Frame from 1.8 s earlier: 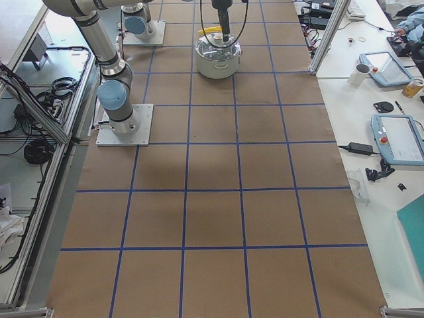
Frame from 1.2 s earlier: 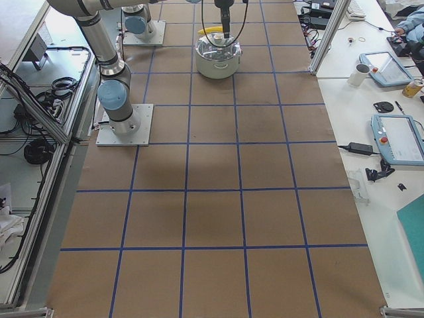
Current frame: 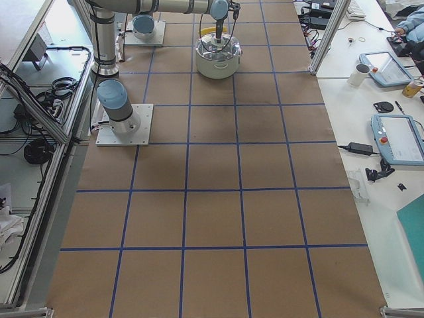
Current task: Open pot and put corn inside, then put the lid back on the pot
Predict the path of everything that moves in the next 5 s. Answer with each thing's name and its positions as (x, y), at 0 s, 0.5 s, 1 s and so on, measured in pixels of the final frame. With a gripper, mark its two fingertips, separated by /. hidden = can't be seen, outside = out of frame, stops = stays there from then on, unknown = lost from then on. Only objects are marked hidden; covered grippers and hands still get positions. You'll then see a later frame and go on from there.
glass pot lid: (218, 46) (218, 46) (218, 46) (218, 46) (219, 45) (222, 49) (224, 56) (223, 71) (223, 80) stops
yellow corn cob: (212, 30) (212, 30) (212, 30) (212, 30) (212, 27) (213, 18) (214, 13) (215, 16) (216, 22) (215, 34) (215, 47)
right gripper: (219, 43)/(219, 38) (219, 45)/(219, 40) (219, 44)/(219, 41) (219, 43)/(219, 40) (221, 42)/(221, 39) (225, 45)/(225, 42) (228, 52)/(228, 49) (228, 67)/(228, 63) (229, 76)/(228, 72) stops
left gripper: (218, 28)/(218, 25) (218, 31)/(218, 27) (218, 31)/(218, 28) (218, 31)/(218, 28) (218, 28)/(218, 25) (218, 19)/(218, 16) (218, 14)/(218, 11) (218, 17)/(218, 14) (219, 23)/(219, 20) (220, 35)/(220, 32) (220, 48)/(220, 44)

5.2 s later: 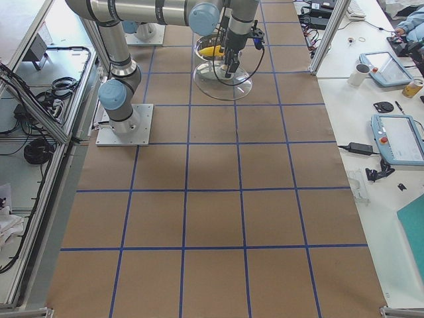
glass pot lid: (223, 80) (224, 75) (224, 67) (223, 53) (221, 38) (220, 30) (218, 35) (217, 38) (217, 40) (217, 42) (217, 44)
right gripper: (229, 76)/(228, 72) (229, 71)/(228, 67) (228, 63)/(228, 60) (225, 49)/(225, 46) (222, 36)/(222, 33) (220, 28)/(220, 25) (218, 33)/(218, 30) (217, 36)/(217, 34) (217, 38)/(217, 36) (217, 40)/(217, 38) (217, 42)/(217, 39)
left gripper: (221, 52)/(221, 48) (223, 46)/(223, 42) (224, 42)/(224, 37) outside outside outside outside outside outside outside outside

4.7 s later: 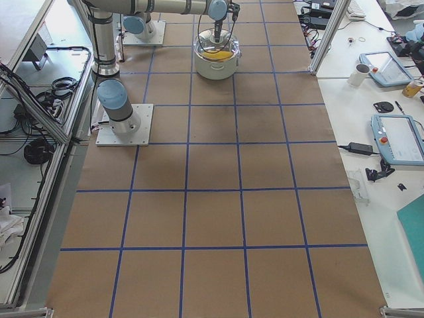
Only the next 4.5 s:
right gripper: (217, 41)/(217, 38) (217, 42)/(217, 40) (217, 44)/(217, 41) (217, 45)/(217, 41) (218, 46)/(218, 41) (220, 43)/(220, 38) (223, 41)/(222, 37) (226, 45)/(225, 39) stops

